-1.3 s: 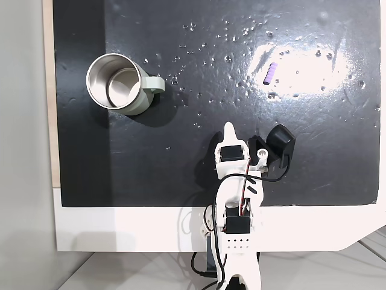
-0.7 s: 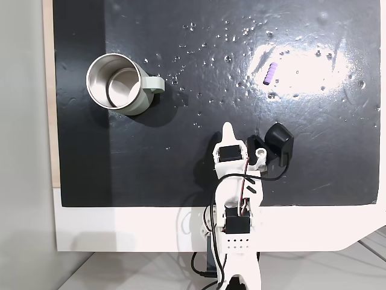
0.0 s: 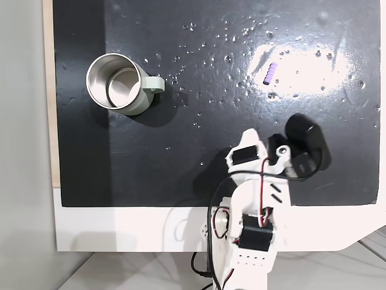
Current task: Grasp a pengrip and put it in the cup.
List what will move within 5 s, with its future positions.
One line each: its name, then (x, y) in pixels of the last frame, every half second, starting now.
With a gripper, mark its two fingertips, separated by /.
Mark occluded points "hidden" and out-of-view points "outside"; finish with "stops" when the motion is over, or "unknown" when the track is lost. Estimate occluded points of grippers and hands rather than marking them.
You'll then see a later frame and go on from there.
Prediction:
gripper: (256, 130)/(256, 130) (273, 105)/(273, 105) (285, 83)/(271, 70) (291, 73)/(276, 61) (293, 72)/(277, 60) (283, 71)/(267, 60) (277, 74)/(267, 68) (273, 78)/(272, 77) (250, 62)/(249, 61) (190, 55)/(189, 54) (134, 56)/(133, 55)

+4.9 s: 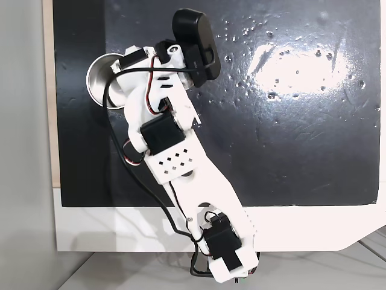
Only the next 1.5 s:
gripper: (136, 54)/(136, 53) (111, 67)/(111, 66) (103, 73)/(90, 57) (103, 73)/(89, 55)

